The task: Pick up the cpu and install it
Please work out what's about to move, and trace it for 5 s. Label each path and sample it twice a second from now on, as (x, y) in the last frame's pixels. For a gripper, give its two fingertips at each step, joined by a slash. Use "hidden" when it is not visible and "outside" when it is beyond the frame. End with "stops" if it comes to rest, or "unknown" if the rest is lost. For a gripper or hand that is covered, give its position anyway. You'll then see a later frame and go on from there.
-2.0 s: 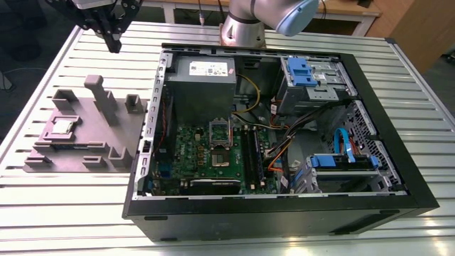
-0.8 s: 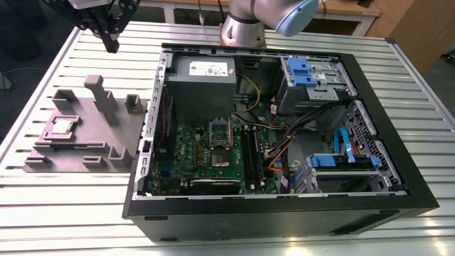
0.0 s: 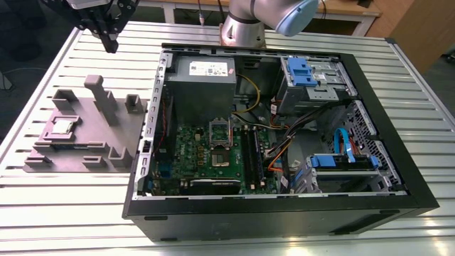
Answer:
gripper: (114, 54)/(113, 54) (113, 54)/(113, 54) (112, 54)/(112, 54) (111, 54)/(111, 54) (110, 54)/(110, 54) (109, 54)/(109, 54) (108, 54)/(108, 54) (107, 54)/(107, 54) stops

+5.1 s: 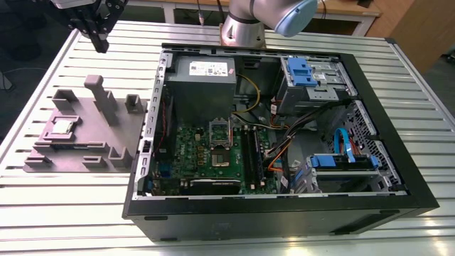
gripper: (104, 54)/(104, 54) (103, 54)/(103, 54) (101, 54)/(101, 54) (100, 54)/(100, 54) (99, 54)/(99, 54) (98, 54)/(97, 54) (96, 54)/(96, 54) (94, 54)/(94, 54) (92, 54)/(92, 54) (90, 54)/(90, 54) (88, 54)/(88, 54)

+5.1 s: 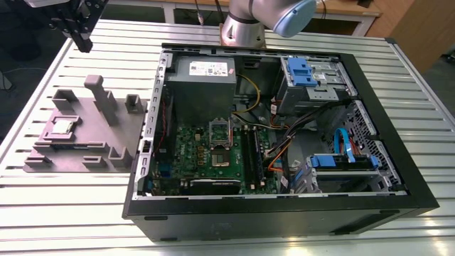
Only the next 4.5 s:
gripper: (87, 54)/(87, 54) (85, 54)/(85, 54) (83, 54)/(83, 54) (81, 54)/(81, 54) (78, 54)/(78, 54) (76, 54)/(76, 54) (73, 54)/(73, 54) (71, 54)/(71, 54) (68, 54)/(68, 54) (66, 54)/(66, 54)

